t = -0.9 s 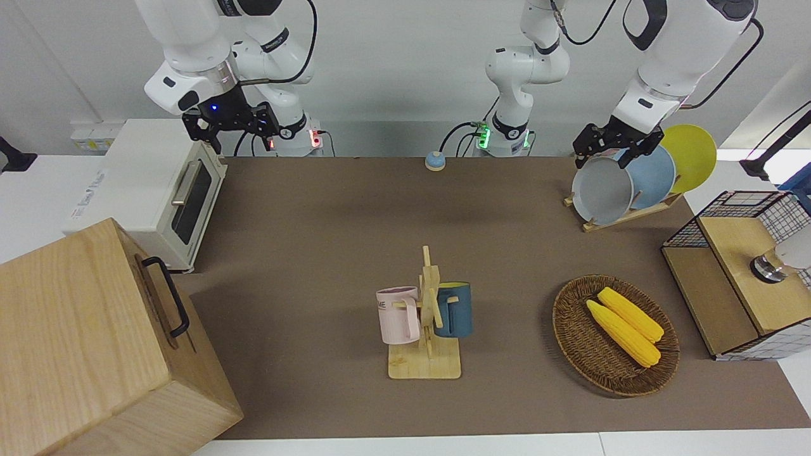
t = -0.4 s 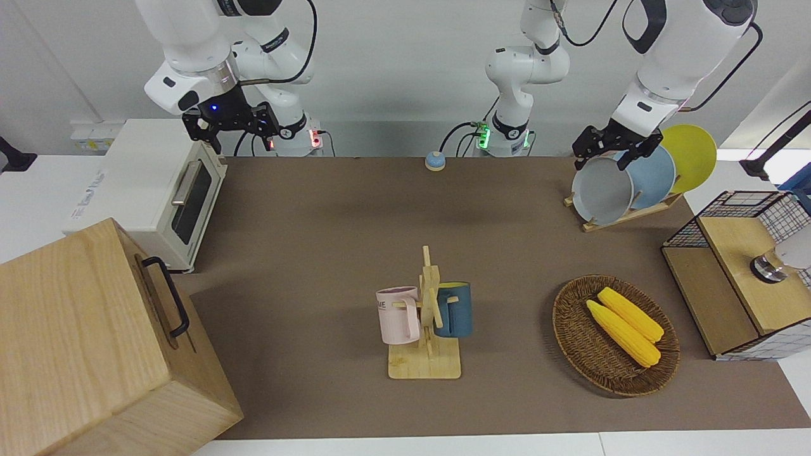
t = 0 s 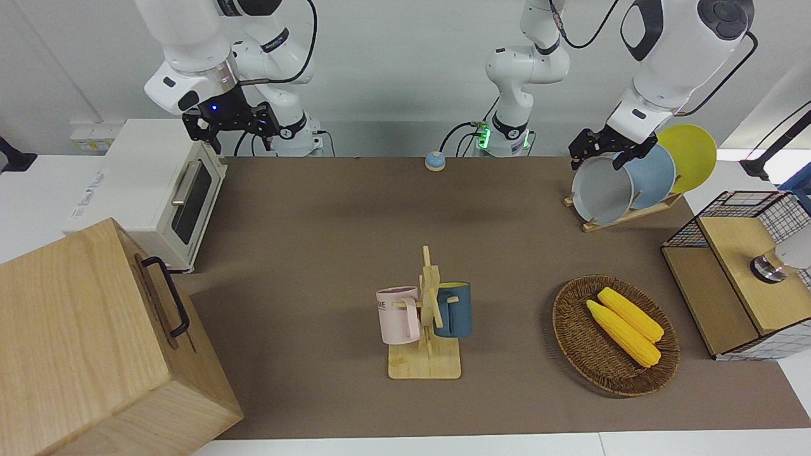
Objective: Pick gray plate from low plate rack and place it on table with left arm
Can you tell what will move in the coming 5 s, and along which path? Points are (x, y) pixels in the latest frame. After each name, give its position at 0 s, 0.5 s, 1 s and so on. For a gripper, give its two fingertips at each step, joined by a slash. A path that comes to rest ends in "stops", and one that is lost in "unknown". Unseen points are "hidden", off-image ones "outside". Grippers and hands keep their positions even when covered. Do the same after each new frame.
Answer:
gray plate: (602, 191) (602, 191) (602, 191) (602, 191) (602, 191) (602, 191) (602, 191) (603, 189) (607, 171) (602, 163) (585, 166)
robot's left gripper: (574, 167)/(613, 166) (566, 164)/(602, 163) (573, 165)/(608, 163) (603, 164)/(638, 157) (615, 167)/(649, 157) (608, 177)/(639, 167) (612, 179)/(626, 173) (617, 176)/(622, 174) (628, 155)/(633, 153) (608, 150)/(614, 148) (550, 169)/(554, 169)

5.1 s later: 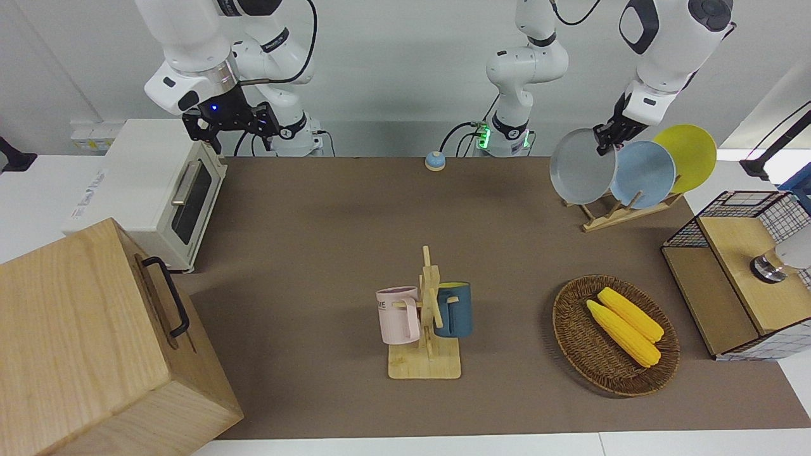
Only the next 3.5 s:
gray plate: (583, 166) (539, 186) (500, 203) (497, 206) (493, 212) stops
robot's left gripper: (543, 172)/(547, 173) (523, 192)/(527, 194) (521, 200)/(524, 202) (518, 204)/(522, 206) (517, 200)/(534, 210) (540, 199)/(563, 206) (573, 186)/(604, 187) (586, 162)/(624, 163)

